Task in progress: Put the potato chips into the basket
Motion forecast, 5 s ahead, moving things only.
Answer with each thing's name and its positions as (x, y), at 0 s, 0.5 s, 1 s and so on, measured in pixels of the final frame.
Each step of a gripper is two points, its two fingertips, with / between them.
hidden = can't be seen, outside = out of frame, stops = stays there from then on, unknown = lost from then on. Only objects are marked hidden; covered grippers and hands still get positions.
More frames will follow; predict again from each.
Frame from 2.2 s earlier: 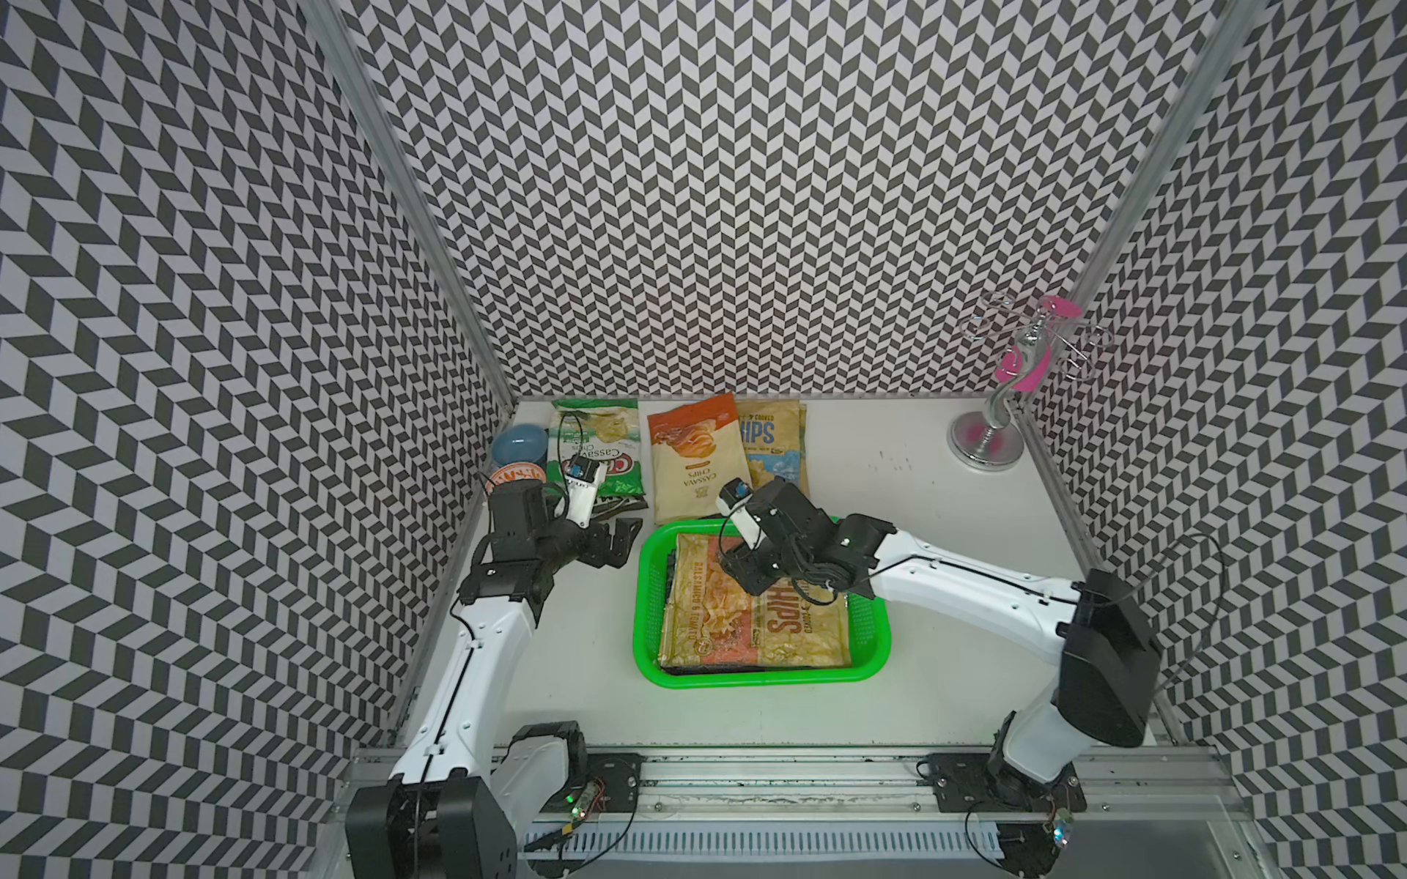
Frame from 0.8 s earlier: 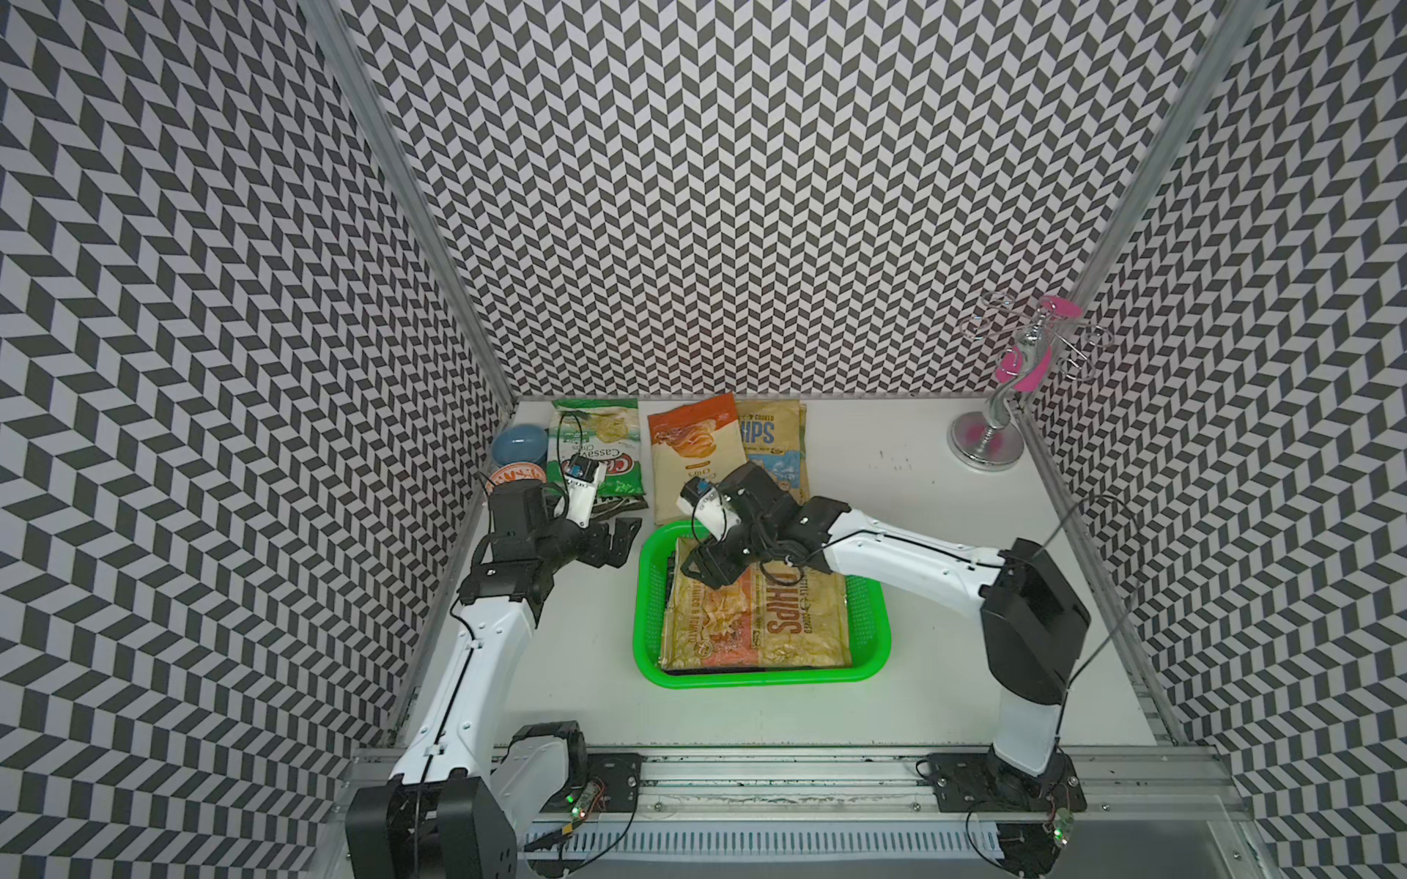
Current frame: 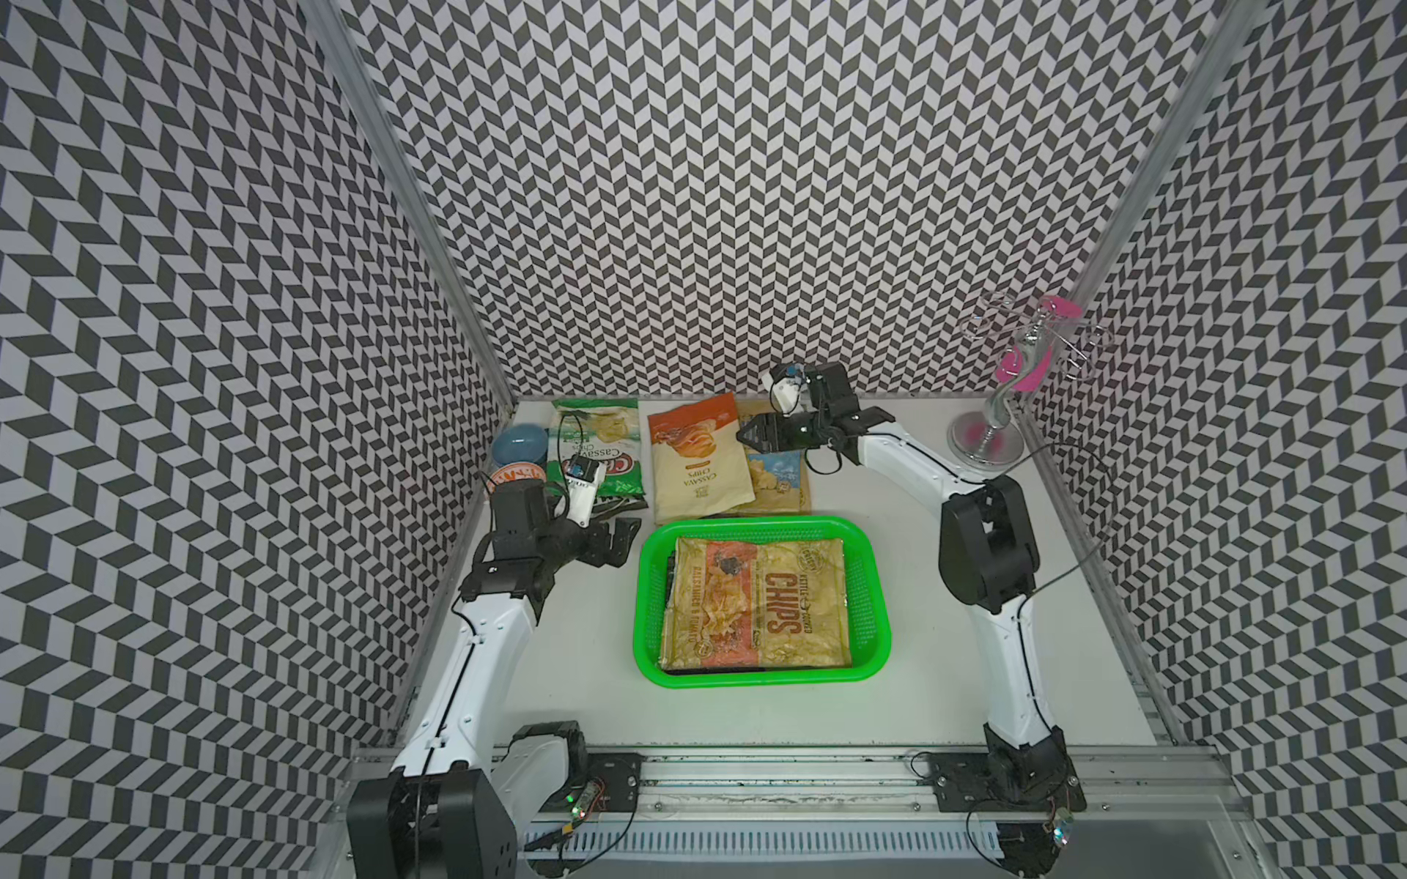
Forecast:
orange and cream cassava chips bag: (699, 455) (700, 455) (703, 453) (714, 439) (738, 410) (748, 453) (739, 526) (778, 531) (785, 541) (773, 547) (765, 548)
robot's right gripper: (739, 434)/(760, 432) (731, 451)/(747, 452) (731, 458)/(733, 458) (732, 419)/(732, 419) (760, 363)/(761, 363) (775, 421)/(776, 421) (756, 502)/(757, 501) (765, 511)/(767, 511) (754, 518)/(757, 518) (734, 521)/(737, 521) (736, 520)/(738, 519)

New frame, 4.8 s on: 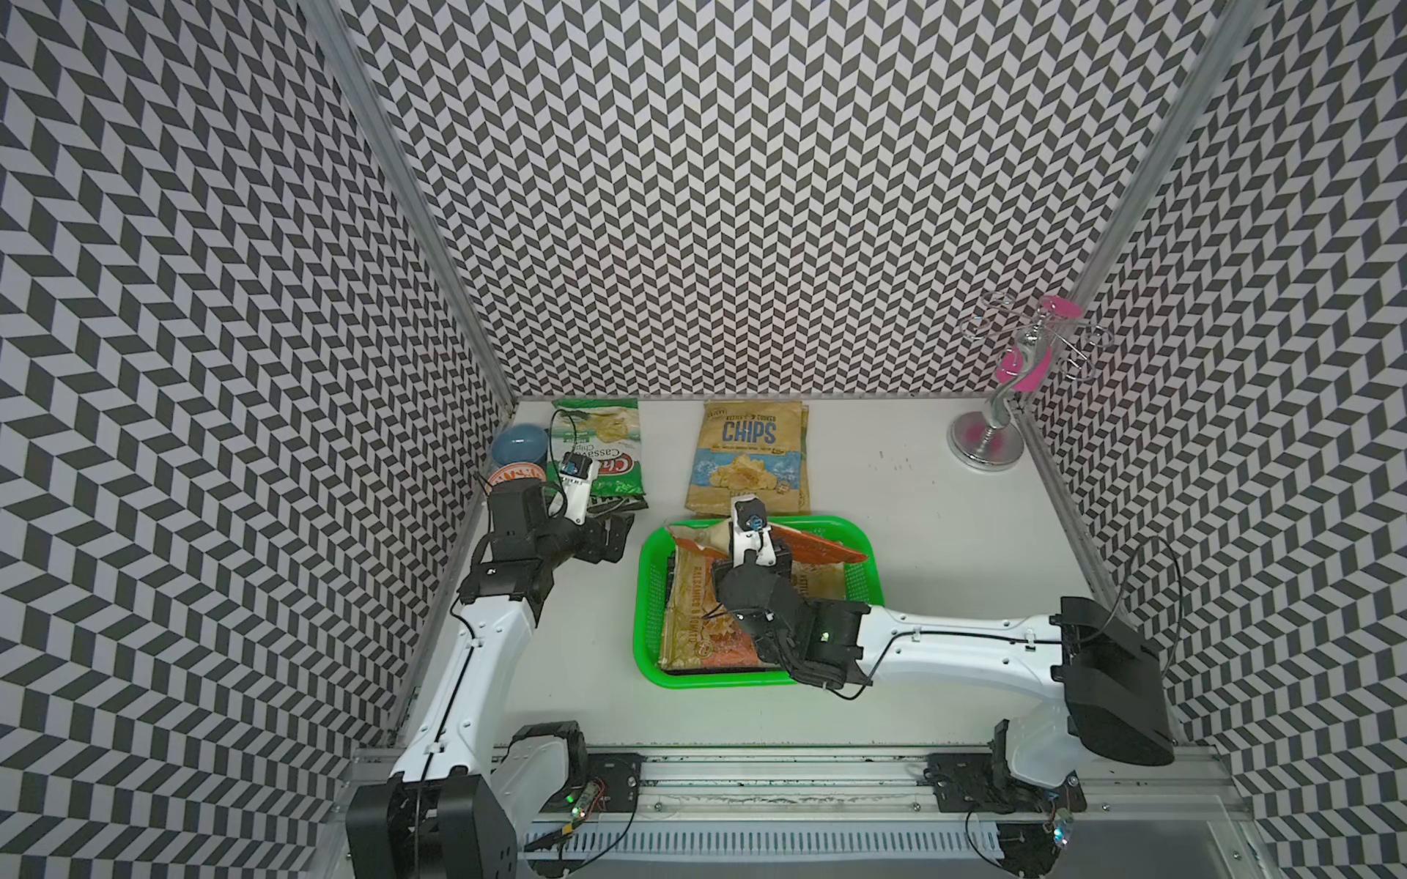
orange and cream cassava chips bag: (767, 547) (761, 550) (756, 553) (747, 590) (743, 609) stops
robot's right gripper: (734, 523)/(736, 522) (734, 520)/(736, 519) (712, 542)/(740, 528) (710, 560)/(745, 523) (714, 600)/(740, 579) (692, 651)/(719, 623) (723, 629)/(752, 598) (739, 545)/(771, 524) (766, 449)/(796, 447) stops

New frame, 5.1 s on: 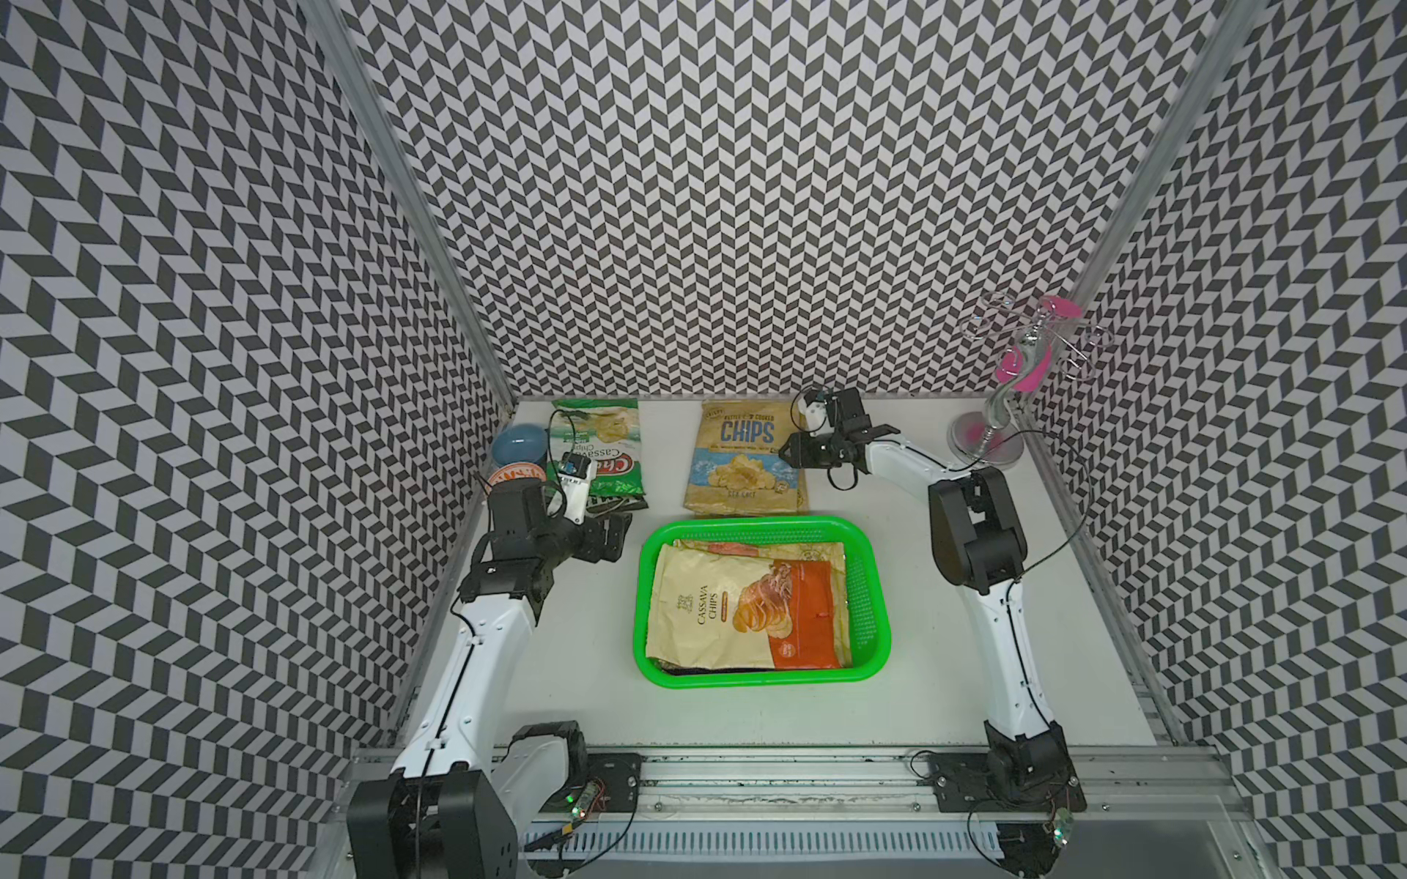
tan chips bag with blue print: (747, 457) (747, 453) (765, 433) (767, 420) (770, 439) (744, 496) (769, 526) (774, 533) (774, 534) (769, 541) (759, 556)
robot's right gripper: (779, 452)/(797, 453) (788, 443)/(789, 443) (793, 401)/(795, 400) (809, 373)/(811, 372) (826, 392)/(828, 392) (773, 469)/(775, 468) (775, 505)/(777, 505) (777, 510)/(779, 509) (781, 503)/(783, 503) (774, 511)/(778, 511) (734, 539)/(777, 516)

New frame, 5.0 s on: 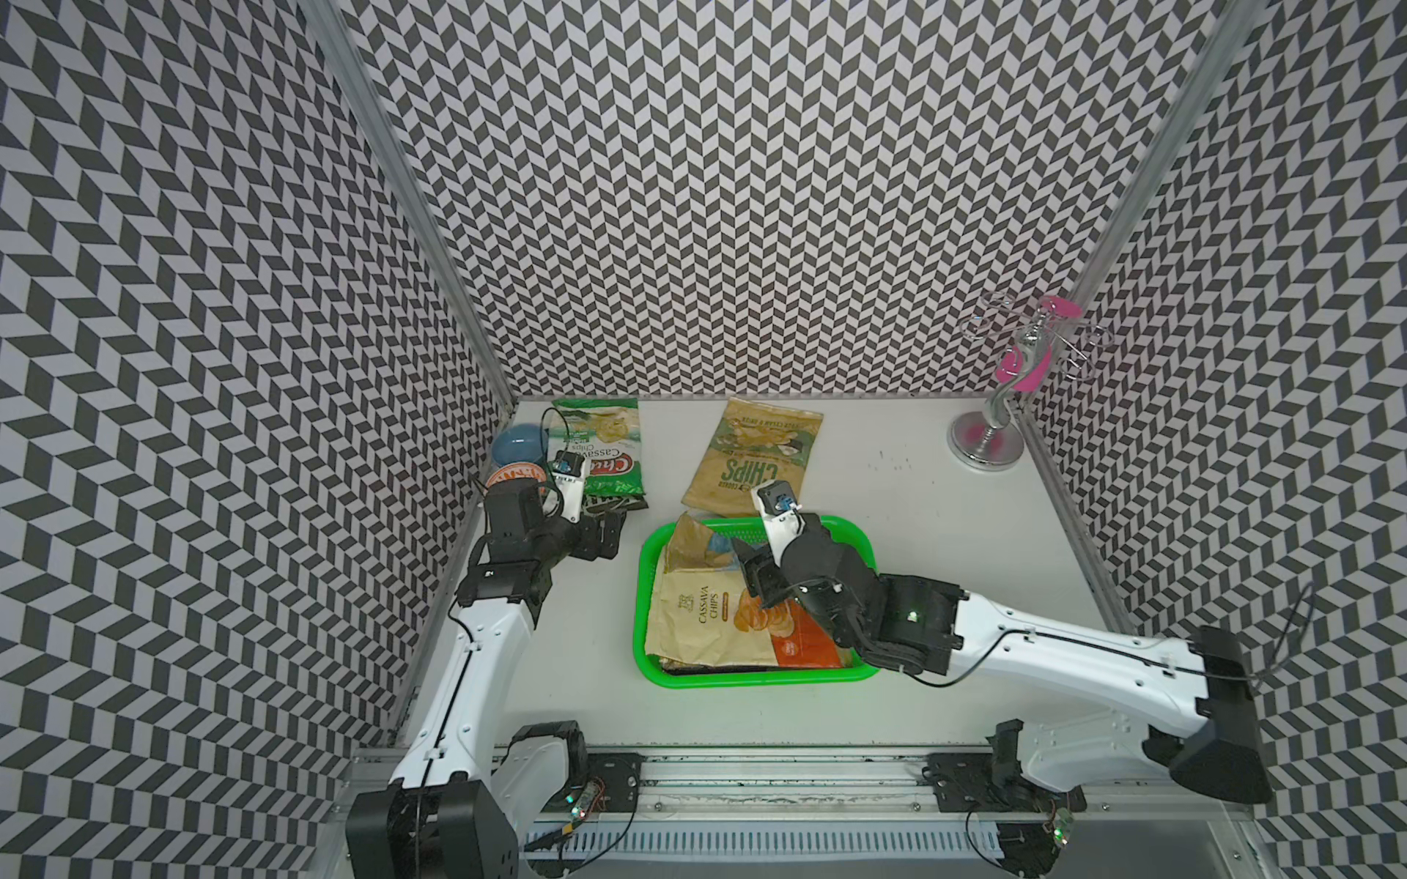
tan chips bag with blue print: (759, 556) (752, 604) stops
tan chips bag with green print: (754, 459) (754, 459) (754, 459) (754, 459) (754, 459) (754, 459) (754, 459) (754, 459) (752, 458) (759, 455) (798, 396)
robot's right gripper: (734, 539)/(777, 516) (724, 556)/(758, 525) (676, 638)/(694, 614) (655, 666)/(669, 645) (668, 651)/(687, 625) (719, 502)/(745, 489) (768, 435)/(798, 438) (784, 447)/(814, 453) (782, 444)/(794, 447) (798, 425)/(800, 425) (821, 361)/(823, 361)

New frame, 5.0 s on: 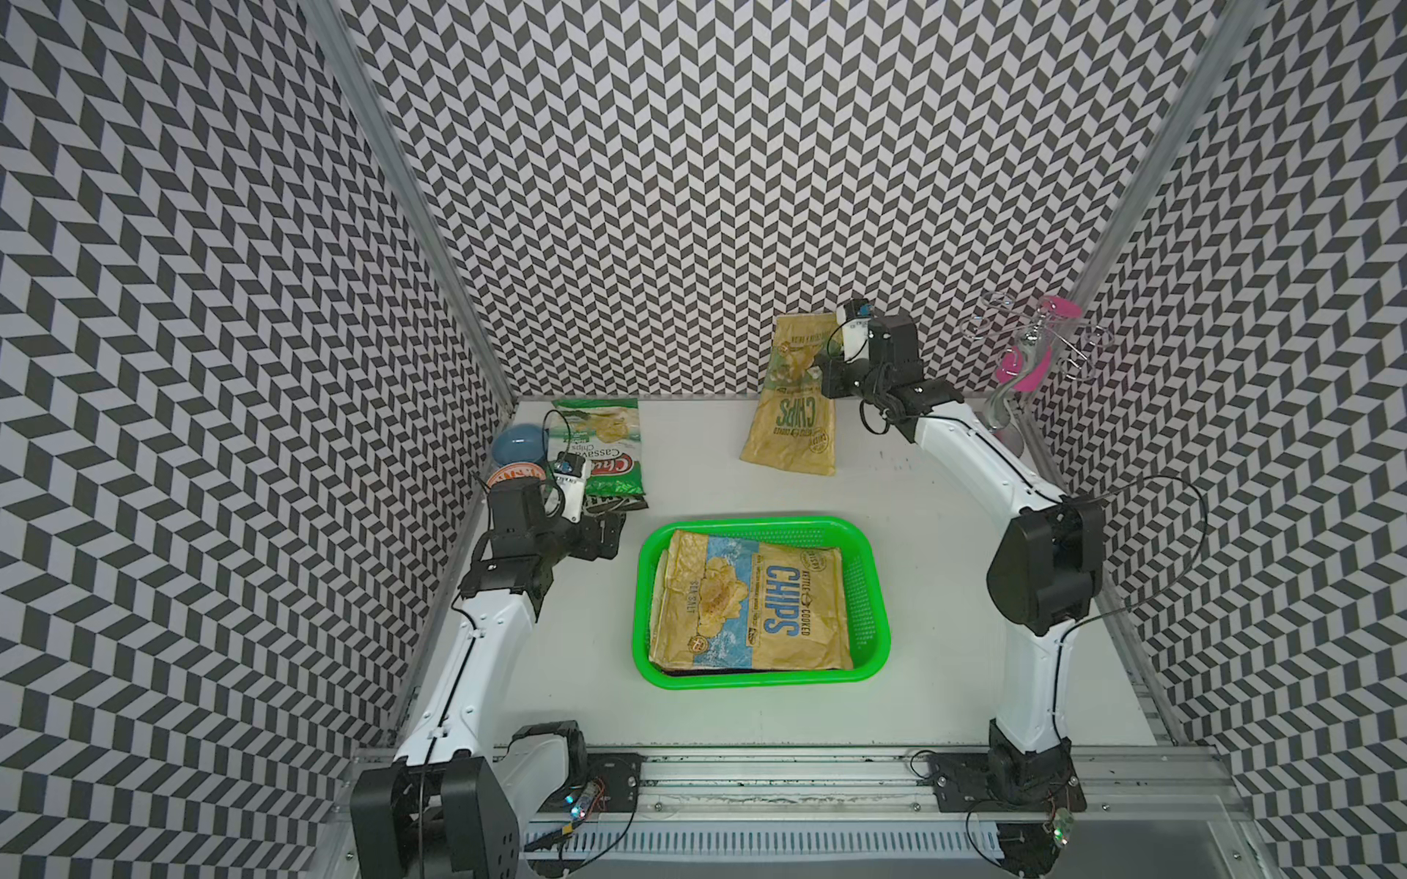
tan chips bag with green print: (798, 396) (787, 378) (785, 444) (791, 481) (767, 556) (752, 578) (742, 578) (737, 576) stops
robot's left gripper: (569, 505)/(623, 516) (568, 503)/(623, 515) (571, 503)/(625, 514) (572, 500)/(626, 513) (581, 449)/(633, 479) (631, 482)/(662, 532) (665, 506)/(683, 553) (678, 535)/(678, 536) stops
robot's right gripper: (821, 361)/(823, 361) (813, 343)/(816, 342) (793, 409)/(795, 406) (795, 450)/(796, 447) (760, 522)/(761, 518) (747, 553)/(747, 549) (735, 560)/(735, 556) (733, 549)/(737, 509) (815, 510)/(844, 487) (844, 549)/(864, 535) (830, 569)/(842, 556)

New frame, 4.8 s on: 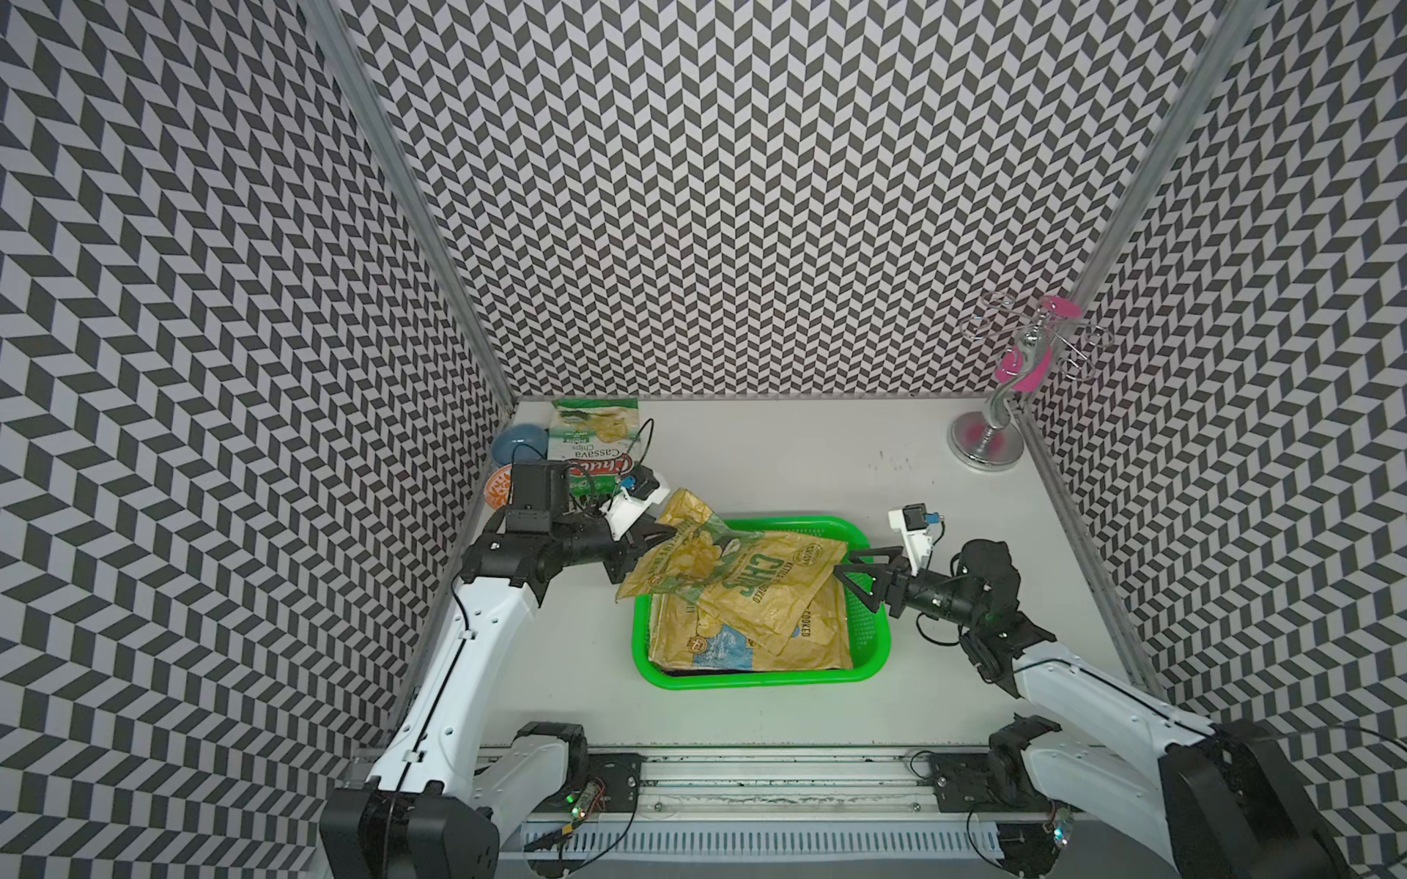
tan chips bag with green print: (732, 571) (732, 571) (746, 571) (757, 577) (759, 600) stops
robot's left gripper: (673, 529)/(674, 530) (673, 528)/(674, 530) (671, 521)/(672, 522) (680, 553)/(680, 554) (684, 579)/(685, 580) (681, 579)/(689, 607) (657, 519)/(684, 561) (631, 489)/(671, 522) (598, 480)/(647, 503) (587, 479)/(638, 494) (562, 488)/(612, 490)
robot's right gripper: (834, 569)/(848, 556) (827, 565)/(833, 557) (838, 527)/(839, 527) (855, 526)/(855, 525) (852, 543)/(853, 542) (850, 541)/(864, 535) (847, 527)/(866, 516) (749, 554)/(762, 546) (737, 556)/(752, 549) (752, 527)/(770, 516) (764, 538)/(783, 527)

